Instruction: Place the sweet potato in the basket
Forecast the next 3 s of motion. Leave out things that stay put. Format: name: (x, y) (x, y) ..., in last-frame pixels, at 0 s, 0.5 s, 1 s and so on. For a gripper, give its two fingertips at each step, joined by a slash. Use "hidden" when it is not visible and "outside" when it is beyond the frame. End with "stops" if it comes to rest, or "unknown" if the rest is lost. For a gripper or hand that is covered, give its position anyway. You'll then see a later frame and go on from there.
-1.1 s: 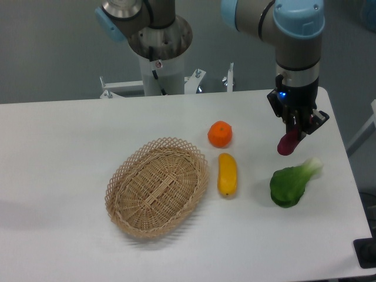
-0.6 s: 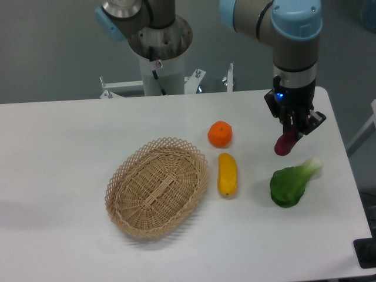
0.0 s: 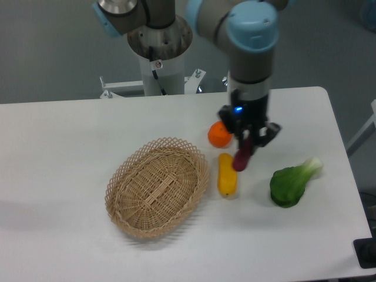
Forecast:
purple sweet potato: (244, 154) (178, 175) (157, 186) (162, 191) stops
gripper: (255, 151)/(246, 147) (177, 174)/(168, 171) (156, 184)/(149, 180) (156, 188)/(147, 181) (169, 194)/(144, 177) (264, 176)/(227, 166) (345, 133)/(310, 116)

